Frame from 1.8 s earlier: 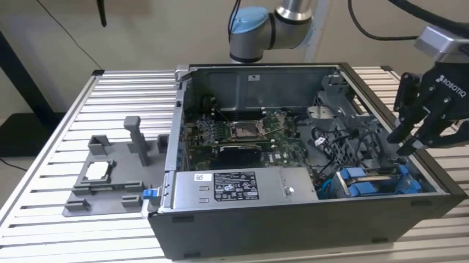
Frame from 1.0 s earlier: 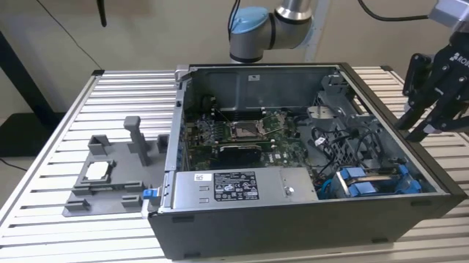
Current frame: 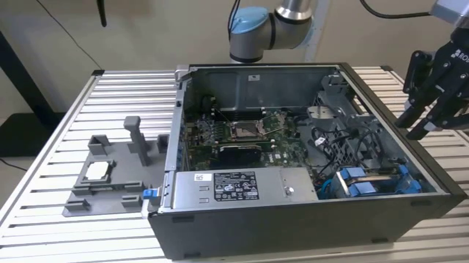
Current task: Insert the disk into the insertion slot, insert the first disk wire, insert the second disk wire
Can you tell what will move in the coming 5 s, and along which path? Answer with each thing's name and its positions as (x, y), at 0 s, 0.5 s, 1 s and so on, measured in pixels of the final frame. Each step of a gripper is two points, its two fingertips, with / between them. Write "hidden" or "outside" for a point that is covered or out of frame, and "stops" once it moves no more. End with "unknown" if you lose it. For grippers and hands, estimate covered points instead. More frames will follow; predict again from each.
gripper: (402, 126)/(412, 138) (398, 124)/(408, 135) (391, 120)/(401, 131) (386, 119)/(395, 130) (383, 118)/(392, 129) (380, 118)/(389, 129) (377, 117)/(386, 127) (367, 116)/(375, 126) (356, 118)/(364, 128) (348, 119)/(356, 129) (349, 120)/(357, 129)

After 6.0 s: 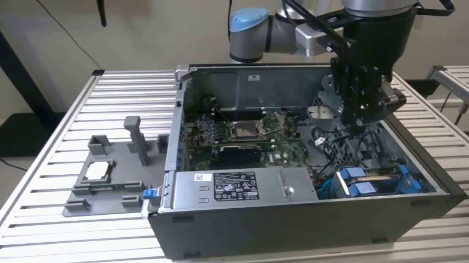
gripper: (348, 123)/(356, 132) (349, 125)/(357, 134) (348, 127)/(356, 136) (348, 130)/(357, 139) (349, 131)/(357, 140) (350, 132)/(355, 138) (350, 132)/(355, 138) (352, 134)/(354, 136) (351, 134)/(353, 137) (349, 133)/(354, 138) (347, 133)/(351, 138)

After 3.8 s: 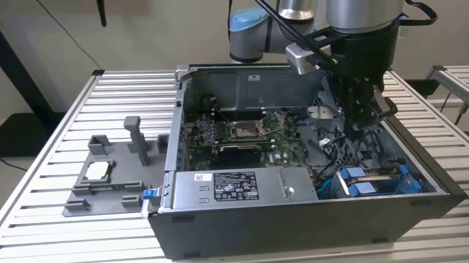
gripper: (351, 134)/(353, 136) (349, 133)/(354, 138) (347, 133)/(352, 138) (347, 133)/(351, 138) (348, 135)/(350, 137) (350, 138)/(352, 140) (355, 143)/(357, 146) (360, 149)/(363, 151) (366, 155)/(368, 158) stops

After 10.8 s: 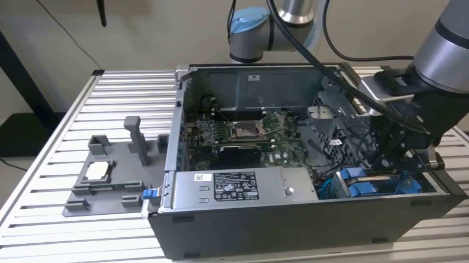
gripper: (374, 164)/(376, 167) (374, 164)/(376, 167) (374, 163)/(375, 166) (373, 164)/(375, 167) (372, 165)/(374, 168) (371, 166)/(373, 170) (370, 163)/(374, 171) (372, 160)/(376, 168) (375, 155)/(379, 163) (379, 149)/(383, 156) (381, 147)/(385, 154)

